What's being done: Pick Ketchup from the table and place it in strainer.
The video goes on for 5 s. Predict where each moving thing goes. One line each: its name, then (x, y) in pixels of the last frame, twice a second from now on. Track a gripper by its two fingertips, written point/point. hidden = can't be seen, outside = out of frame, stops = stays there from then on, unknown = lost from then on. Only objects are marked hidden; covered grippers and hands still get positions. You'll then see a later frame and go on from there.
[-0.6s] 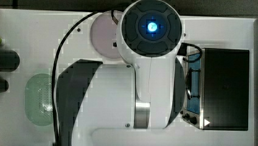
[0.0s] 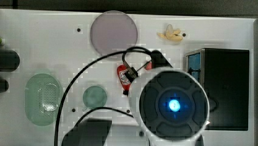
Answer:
red ketchup bottle: (125, 78) (125, 78) (125, 78) (125, 78) (125, 78) hidden hidden hidden (62, 94) (60, 95) (57, 96)
gripper: (152, 103)/(134, 79) (145, 84)/(123, 74) (143, 80)/(124, 80) (141, 75)/(124, 77) (137, 79)/(122, 81) (135, 79)/(123, 80) (134, 83)/(121, 85) (107, 71)/(90, 73) (65, 88)/(49, 89) (39, 100)/(24, 99) (48, 102)/(31, 100)

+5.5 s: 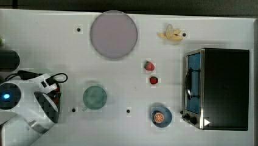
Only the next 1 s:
gripper: (55, 93)/(35, 89) (63, 87)/(41, 76) (100, 82)/(79, 63)

